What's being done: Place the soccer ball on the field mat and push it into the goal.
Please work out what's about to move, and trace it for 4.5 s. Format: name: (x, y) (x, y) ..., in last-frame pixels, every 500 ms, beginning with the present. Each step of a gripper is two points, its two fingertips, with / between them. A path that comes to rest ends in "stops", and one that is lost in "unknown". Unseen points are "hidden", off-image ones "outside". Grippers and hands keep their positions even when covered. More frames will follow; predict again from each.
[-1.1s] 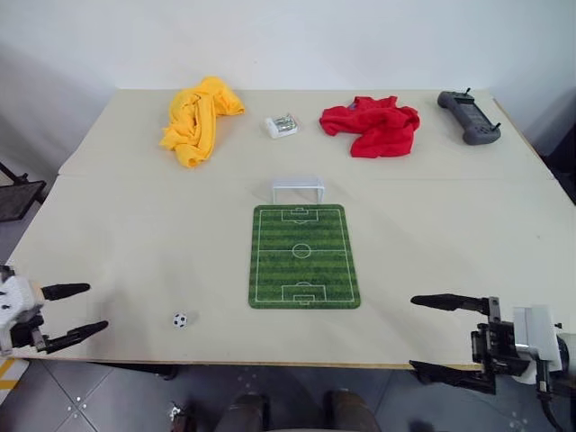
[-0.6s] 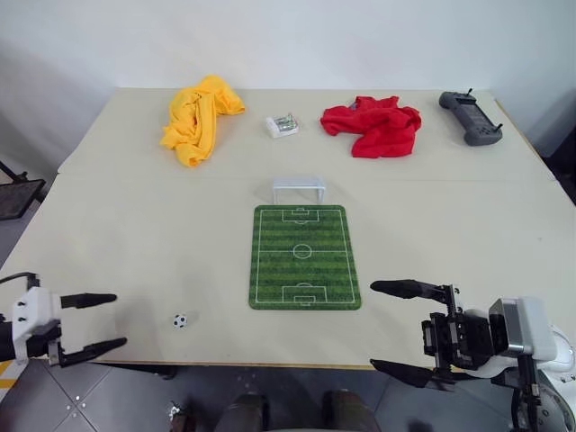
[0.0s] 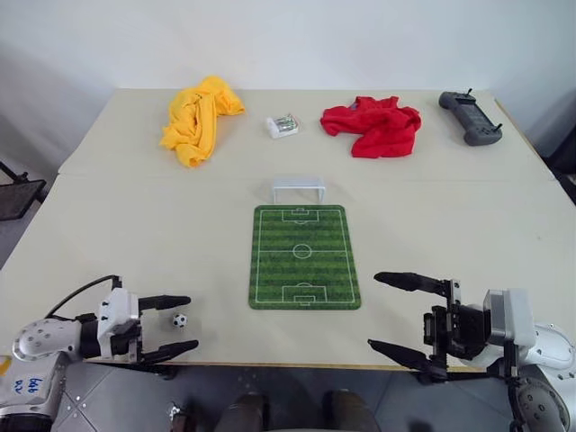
small soccer ball: (180, 320) (184, 318) (254, 282) (316, 286) (312, 289) (309, 293) (309, 293) (309, 291) (310, 271) (312, 216)
left gripper: (191, 300)/(199, 343) (198, 307)/(202, 324) (269, 275)/(271, 292) (327, 279)/(332, 295) (324, 281)/(329, 298) (317, 279)/(321, 300) (305, 291)/(307, 302) (325, 312)/(325, 319) (313, 278)/(315, 283) (270, 239)/(273, 245)
right gripper: (373, 276)/(367, 340) (380, 279)/(371, 340) (422, 283)/(408, 337) (420, 292)/(407, 347) (421, 296)/(405, 350) (419, 296)/(403, 349) (416, 300)/(401, 351) (420, 306)/(402, 356) (426, 290)/(401, 336) (441, 266)/(405, 298)

